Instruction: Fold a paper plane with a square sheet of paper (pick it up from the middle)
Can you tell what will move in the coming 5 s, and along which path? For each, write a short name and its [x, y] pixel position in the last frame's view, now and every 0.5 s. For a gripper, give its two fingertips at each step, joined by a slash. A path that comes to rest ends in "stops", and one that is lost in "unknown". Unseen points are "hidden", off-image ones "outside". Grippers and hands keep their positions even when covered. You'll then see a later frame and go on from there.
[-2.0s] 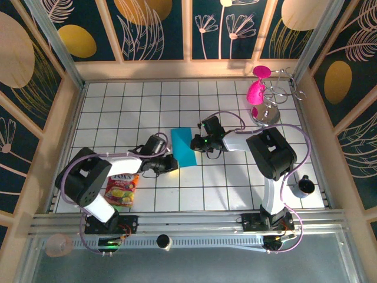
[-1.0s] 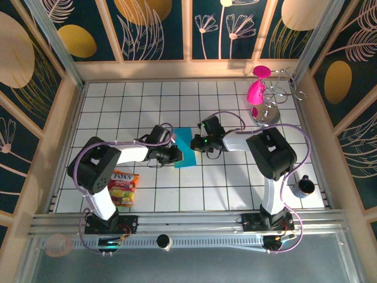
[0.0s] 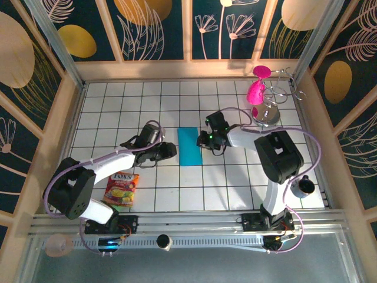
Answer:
robot's left gripper: [168, 153]/[175, 151] [178, 145]/[186, 142] [183, 146]/[191, 142] [182, 147]/[189, 143] [181, 147]/[188, 142] [181, 147]/[188, 143] [181, 147]/[188, 143] [184, 143]/[190, 139] [183, 148]/[189, 145] stops
robot's right gripper: [198, 144]/[200, 145] [203, 138]/[215, 143] [212, 135]/[226, 142] [209, 142]/[219, 147] [200, 158]/[206, 163] [198, 158]/[201, 162] [197, 157]/[199, 159] [200, 161]/[200, 161] [203, 165]/[203, 165] [200, 160]/[200, 161] [192, 156]/[192, 156]

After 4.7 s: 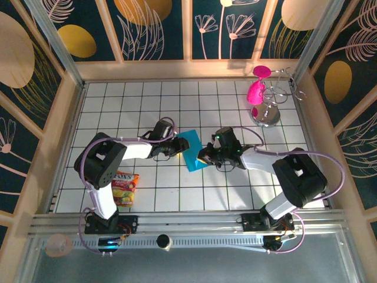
robot's right gripper: [197, 158]/[197, 158] [191, 155]/[191, 155] [190, 155]/[190, 155] [189, 154]/[189, 154] stops

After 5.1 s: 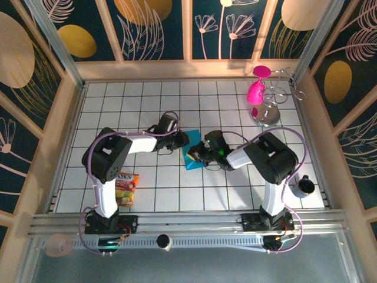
robot's left gripper: [185, 143]/[188, 141] [182, 142]/[186, 140] [172, 135]/[178, 133] [170, 142]/[173, 140] [181, 149]/[181, 149] [184, 151]/[184, 151] [183, 151]/[183, 151] [183, 151]/[183, 151] [183, 150]/[183, 150] [183, 145]/[183, 145] [190, 161]/[191, 160]

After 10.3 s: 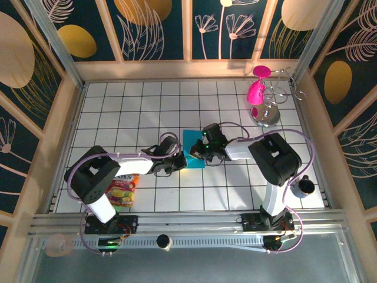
robot's left gripper: [184, 164]/[184, 164] [184, 164]/[184, 164] [184, 164]/[184, 164] [184, 164]/[184, 164] [184, 164]/[184, 164] [185, 163]/[186, 163] [187, 152]/[194, 150] [189, 149]/[194, 146] [186, 151]/[191, 149] stops
robot's right gripper: [190, 154]/[190, 154] [187, 148]/[188, 148] [187, 153]/[187, 153] [187, 159]/[187, 159] [196, 151]/[196, 151] [206, 142]/[206, 142] [204, 135]/[209, 138] [205, 143]/[209, 146] [199, 146]/[203, 149] [197, 152]/[199, 154] [195, 151]/[196, 153]

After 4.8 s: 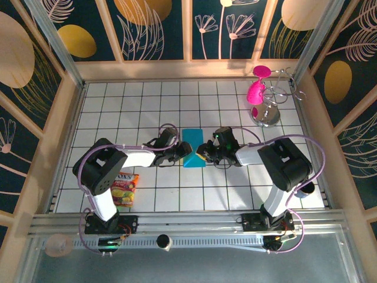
blue paper sheet: [193, 148] [193, 148] [193, 148] [192, 148] [192, 144] [191, 131] [191, 132] [192, 131] [184, 125] [170, 119] [175, 132]
robot's left gripper: [184, 153]/[189, 150] [184, 153]/[189, 150] [184, 153]/[189, 150] [183, 153]/[188, 150] [175, 147]/[183, 140] [180, 142]/[187, 134] [184, 139]/[187, 135] [185, 139]/[186, 137] [185, 139]/[185, 139] [164, 127]/[164, 127] [173, 142]/[175, 142]
robot's right gripper: [196, 152]/[198, 154] [194, 151]/[196, 153] [196, 152]/[198, 154] [192, 151]/[193, 152] [194, 147]/[194, 147] [193, 131]/[193, 131] [194, 131]/[194, 131] [194, 131]/[194, 132] [200, 132]/[203, 137] [220, 130]/[227, 136] [234, 134]/[240, 141]

